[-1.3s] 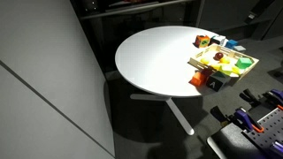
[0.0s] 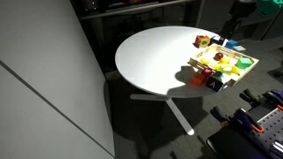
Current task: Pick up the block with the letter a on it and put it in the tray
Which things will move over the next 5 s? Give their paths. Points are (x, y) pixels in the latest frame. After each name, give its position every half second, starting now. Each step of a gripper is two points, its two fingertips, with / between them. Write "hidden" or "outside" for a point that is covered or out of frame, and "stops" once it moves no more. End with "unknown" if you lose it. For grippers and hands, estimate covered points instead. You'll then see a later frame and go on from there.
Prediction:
black letter A block: (218, 81) (218, 81) (218, 81) (218, 81) (218, 81) (218, 82) (218, 80) (220, 77) (228, 65) (236, 54) (232, 53)
robot gripper: (220, 40)/(227, 39) (213, 59)/(222, 53) (214, 69)/(225, 61) (216, 75)/(227, 66) (212, 78)/(224, 70) (210, 81)/(221, 74) (214, 77)/(221, 73) (218, 72)/(223, 70) (227, 59)/(232, 58) (237, 47)/(241, 46) (237, 43)/(248, 41)

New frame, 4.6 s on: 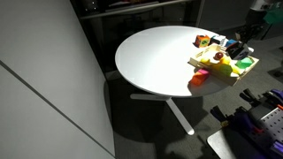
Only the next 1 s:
black letter A block: (238, 51) (230, 54) (218, 53)
robot gripper: (238, 45)/(243, 43) (237, 42)/(249, 40) (232, 45)/(247, 41)

